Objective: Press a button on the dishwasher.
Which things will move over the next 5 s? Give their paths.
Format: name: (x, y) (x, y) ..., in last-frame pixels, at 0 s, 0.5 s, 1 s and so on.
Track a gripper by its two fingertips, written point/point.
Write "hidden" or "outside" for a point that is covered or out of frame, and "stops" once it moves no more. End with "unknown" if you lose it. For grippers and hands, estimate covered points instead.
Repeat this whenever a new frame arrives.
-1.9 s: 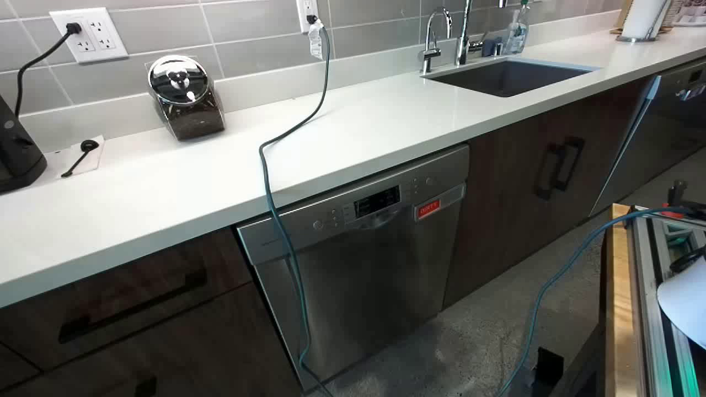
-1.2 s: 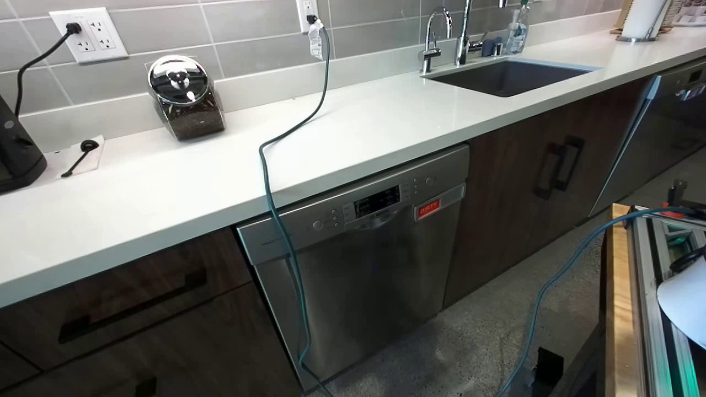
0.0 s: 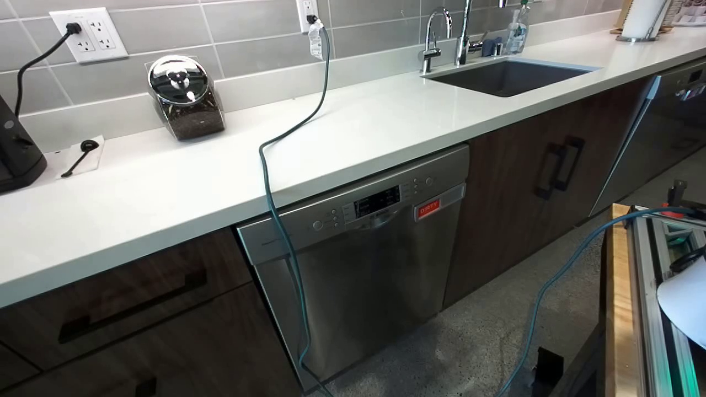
gripper: outside outside outside (451, 140)/(401, 170) (425, 215)/(379, 248) (413, 222)/(368, 253) (418, 217)/(374, 247) (412, 219)/(371, 243) (390, 221)/(350, 243) (373, 233)/(336, 253) (355, 244)/(339, 253)

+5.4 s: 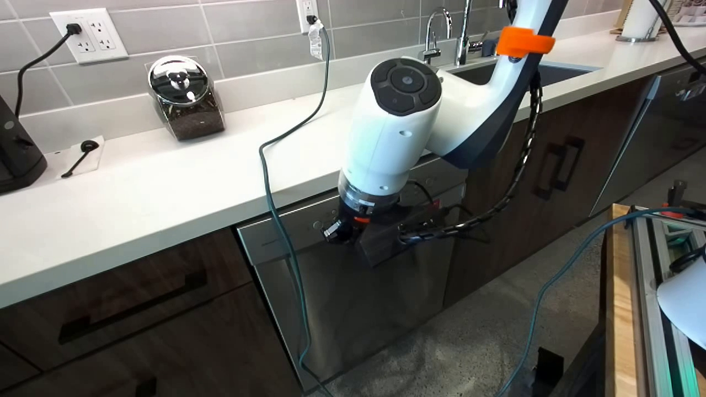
gripper: (348, 242)/(348, 242) (347, 232)/(346, 232) (347, 230)/(346, 230) (347, 230)/(346, 230) (345, 228)/(344, 228) (346, 225)/(346, 226) (343, 223)/(343, 223) stops

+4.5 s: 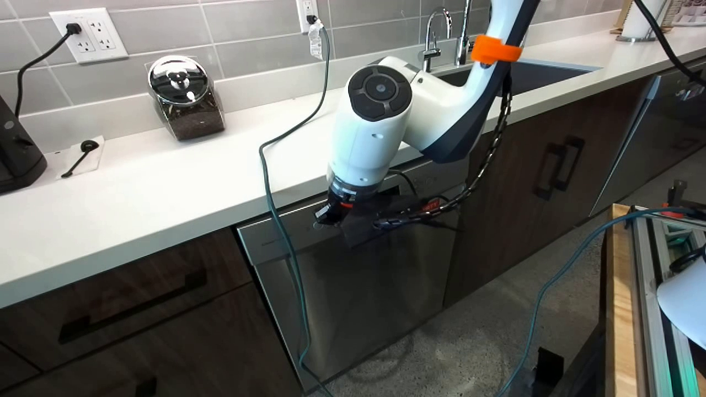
gripper: (340, 222)/(340, 222) (341, 220)/(340, 220) (341, 220)/(340, 220) (340, 220)/(340, 220) (340, 219)/(340, 219) (340, 219)/(340, 219) (344, 220)/(344, 220) (350, 222)/(347, 224) (367, 218)/(346, 236) (385, 217)/(357, 248) (381, 215)/(350, 246)

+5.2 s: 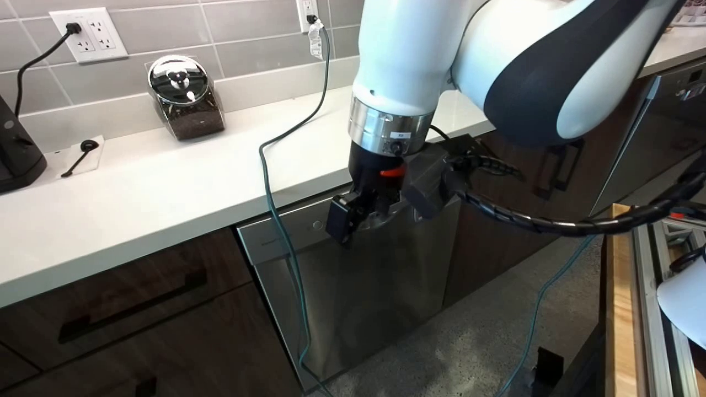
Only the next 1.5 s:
gripper: (378, 213)/(346, 243) (386, 204)/(350, 235) (407, 160)/(370, 193) (410, 143)/(372, 175)

